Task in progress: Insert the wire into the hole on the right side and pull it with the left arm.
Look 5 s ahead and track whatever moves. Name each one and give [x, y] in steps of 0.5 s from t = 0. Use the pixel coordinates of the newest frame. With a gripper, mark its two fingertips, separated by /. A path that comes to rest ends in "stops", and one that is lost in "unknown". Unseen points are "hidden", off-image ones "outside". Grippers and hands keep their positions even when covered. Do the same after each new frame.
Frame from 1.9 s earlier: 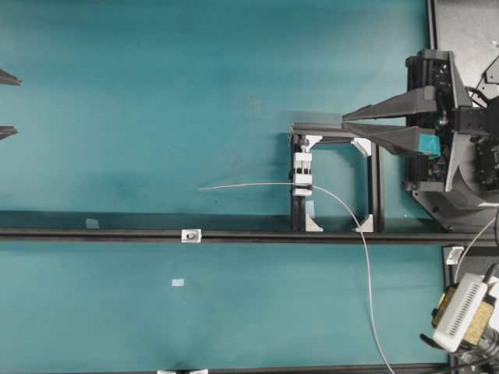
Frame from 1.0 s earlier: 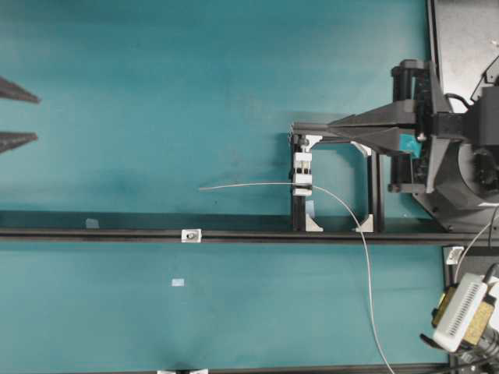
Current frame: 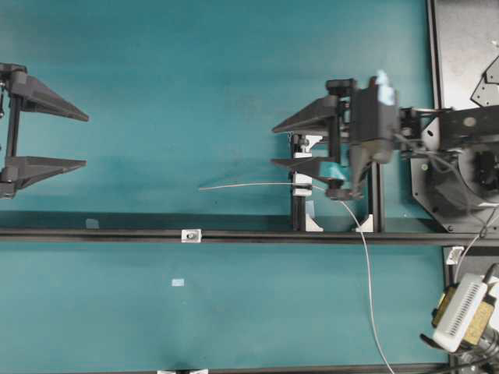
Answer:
thin white wire: [351, 213] [351, 213] [351, 213] [351, 213] [351, 213] [350, 212] [349, 210] [343, 209] [341, 208] [347, 217] [348, 229]
robot's left gripper: [88, 124]/[85, 165] [97, 121]/[96, 161] [99, 121]/[98, 160] [99, 121]/[98, 160] [99, 121]/[98, 160] [99, 121]/[98, 160] [99, 121]/[98, 159] [100, 120]/[99, 159] [102, 119]/[101, 157] [98, 122]/[97, 159] [116, 150]/[114, 179]
robot's right gripper: [279, 164]/[280, 127] [258, 180]/[259, 144] [251, 185]/[254, 151] [249, 187]/[252, 155] [238, 188]/[242, 157] [240, 174]/[240, 174] [242, 171]/[242, 170] [252, 165]/[252, 164] [263, 160]/[263, 160] [268, 175]/[268, 175] [280, 195]/[280, 194]

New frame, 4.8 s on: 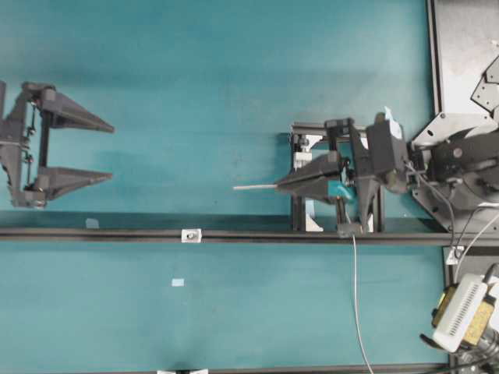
thin white wire: [350, 224] [344, 238] [340, 250] [338, 253] [336, 257] [334, 257] [331, 258] [329, 259] [326, 259] [322, 259] [315, 259]
robot's left gripper: [109, 136]/[108, 171] [120, 164]/[117, 194] [128, 177]/[124, 206] [134, 186]/[129, 214] [143, 193]/[138, 220] [143, 195]/[139, 222] [144, 195]/[140, 222] [144, 196]/[140, 223] [144, 196]/[140, 223] [145, 204]/[140, 231] [149, 211]/[144, 238]
robot's right gripper: [281, 185]/[281, 184] [269, 208]/[269, 207] [257, 225]/[257, 224] [254, 238]/[254, 237] [254, 236]/[254, 235] [252, 239]/[252, 238] [250, 238]/[250, 237] [248, 239]/[248, 238] [246, 240]/[246, 239] [244, 240]/[244, 239] [239, 238]/[239, 238]

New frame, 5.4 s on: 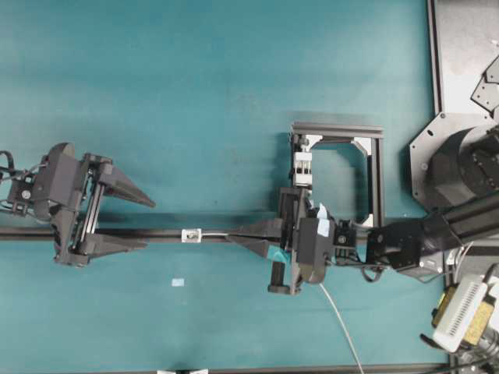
thin white wire: [305, 259] [293, 260] [286, 261] [280, 261] [278, 261] [278, 261] [278, 261] [278, 261] [276, 261] [273, 262] [259, 259]
robot's left gripper: [150, 213]/[145, 240] [150, 213]/[144, 240] [150, 213]/[145, 241] [151, 213]/[145, 240] [152, 217]/[147, 244] [158, 220]/[152, 247] [167, 224]/[162, 251] [168, 238]/[168, 238] [168, 239]/[168, 239] [168, 238]/[168, 239] [146, 231]/[146, 231]
robot's right gripper: [233, 236]/[233, 236] [222, 236]/[222, 235] [213, 236]/[213, 236] [206, 238]/[207, 238] [206, 239]/[206, 239] [205, 239]/[205, 239] [205, 239]/[205, 239] [205, 239]/[206, 239] [205, 241]/[205, 240] [201, 260]/[206, 221] [203, 264]/[208, 224]

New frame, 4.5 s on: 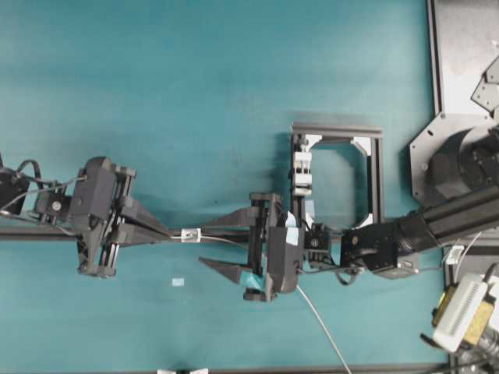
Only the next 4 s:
thin white wire: [273, 262] [259, 259] [245, 256] [235, 253] [232, 251] [231, 254] stops
robot's left gripper: [168, 239]/[168, 239] [145, 231]/[145, 231] [113, 228]/[113, 228] [80, 225]/[80, 225] [72, 223]/[72, 223] [75, 209]/[67, 239] [80, 192]/[69, 234] [76, 168]/[67, 211] [76, 155]/[69, 198]
robot's right gripper: [201, 262]/[206, 222] [204, 264]/[208, 224] [205, 263]/[210, 224] [206, 263]/[210, 224] [206, 263]/[210, 224] [206, 264]/[210, 224] [216, 258]/[220, 217] [219, 240]/[224, 200] [225, 227]/[231, 187]

